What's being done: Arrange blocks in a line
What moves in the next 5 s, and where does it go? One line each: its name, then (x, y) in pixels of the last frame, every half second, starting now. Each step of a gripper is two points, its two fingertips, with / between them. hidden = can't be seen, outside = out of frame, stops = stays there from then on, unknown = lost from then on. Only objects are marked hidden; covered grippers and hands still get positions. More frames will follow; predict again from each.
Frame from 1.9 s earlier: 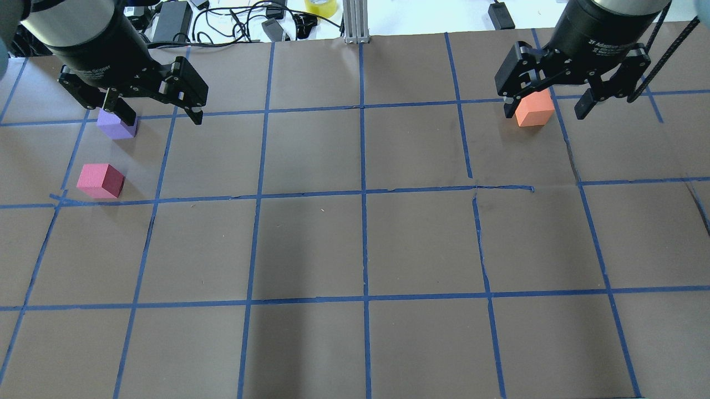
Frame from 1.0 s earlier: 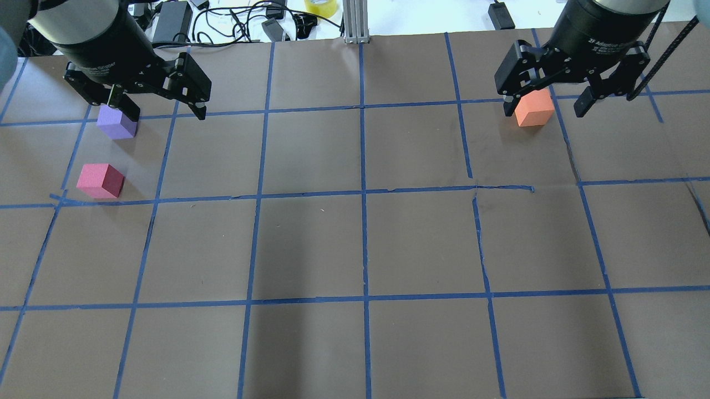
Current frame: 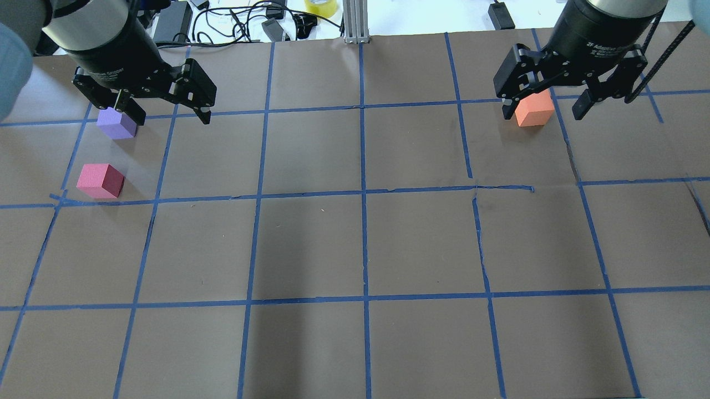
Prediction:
orange block: (534, 107) (534, 107) (534, 107) (534, 107) (534, 107) (534, 107) (534, 107) (534, 107) (534, 107) (533, 104) (523, 97)
robot's right gripper: (508, 114)/(573, 115) (510, 114)/(574, 115) (523, 115)/(587, 116) (561, 107)/(621, 104) (550, 90)/(599, 81) (540, 96)/(582, 88) (535, 107)/(574, 100) (528, 113)/(565, 107) (521, 112)/(557, 107) (524, 108)/(550, 104) (516, 93)/(540, 90)

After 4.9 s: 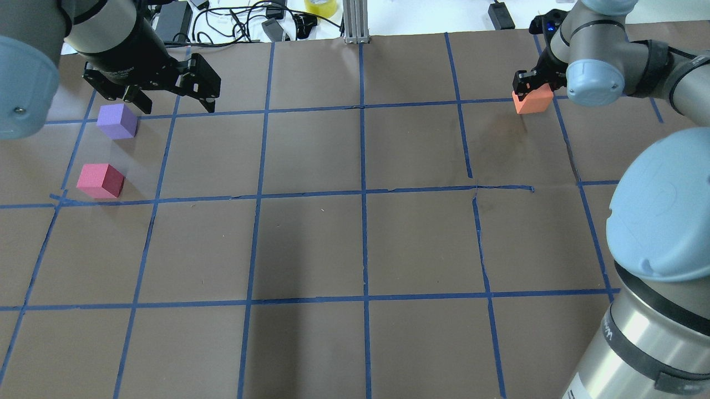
orange block: (532, 96) (455, 99) (396, 111) (362, 126) (349, 133) stops
robot's left gripper: (153, 109)/(211, 107) (154, 109)/(211, 107) (154, 109)/(212, 107) (155, 109)/(212, 107) (155, 109)/(212, 107) (154, 109)/(211, 107) (154, 111)/(211, 110) (154, 112)/(211, 111) (164, 108)/(219, 106) (220, 94)/(265, 90) (281, 97)/(320, 95)
robot's right gripper: (520, 96)/(543, 93) (448, 90)/(472, 89) (381, 109)/(406, 110) (348, 125)/(371, 127) (341, 133)/(363, 135) (340, 134)/(362, 135) (331, 126)/(368, 128) (344, 101)/(386, 104) (425, 64)/(476, 64) (479, 63)/(536, 62) (485, 63)/(545, 62)

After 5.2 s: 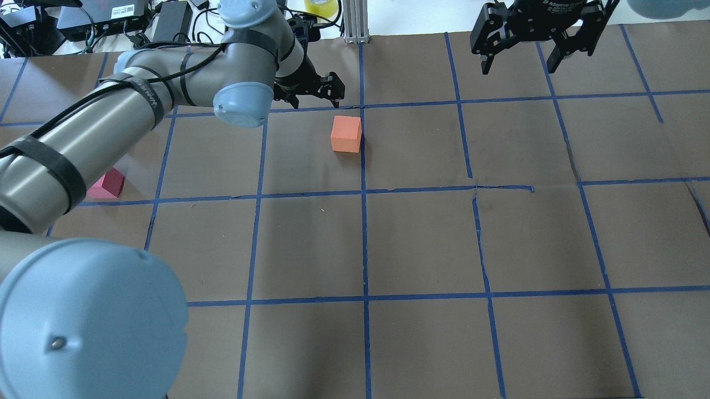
orange block: (346, 134) (346, 134) (346, 134) (334, 126) (311, 110) (216, 105) (134, 117) (102, 126) (103, 132) (104, 137) (109, 144)
robot's left gripper: (299, 104)/(336, 103) (320, 114)/(356, 113) (328, 126)/(363, 126) (332, 129)/(359, 130) (308, 107)/(329, 107) (203, 99)/(224, 95) (118, 118)/(138, 115) (94, 124)/(115, 122) (93, 130)/(113, 127) (98, 135)/(117, 133) (103, 142)/(122, 141)
robot's right gripper: (488, 71)/(548, 70) (492, 89)/(553, 88) (493, 89)/(555, 87) (494, 88)/(556, 87) stops

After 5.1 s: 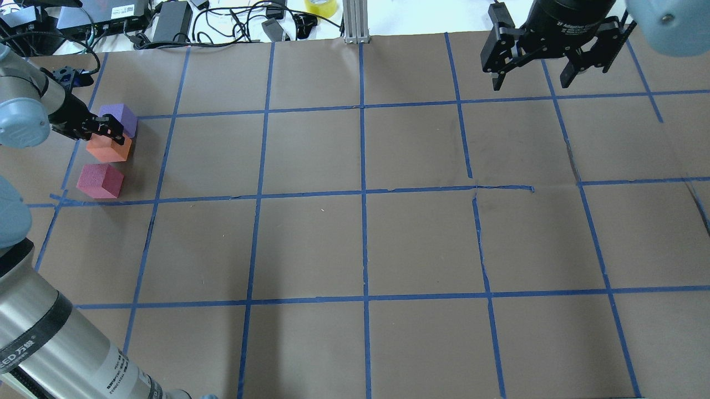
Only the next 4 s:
robot's left gripper: (103, 143)/(122, 141) (101, 144)/(120, 143) (94, 148)/(112, 146) (96, 148)/(115, 145) (103, 150)/(122, 147) (101, 151)/(124, 147) (87, 143)/(121, 138) (86, 133)/(123, 129) (116, 110)/(163, 108)

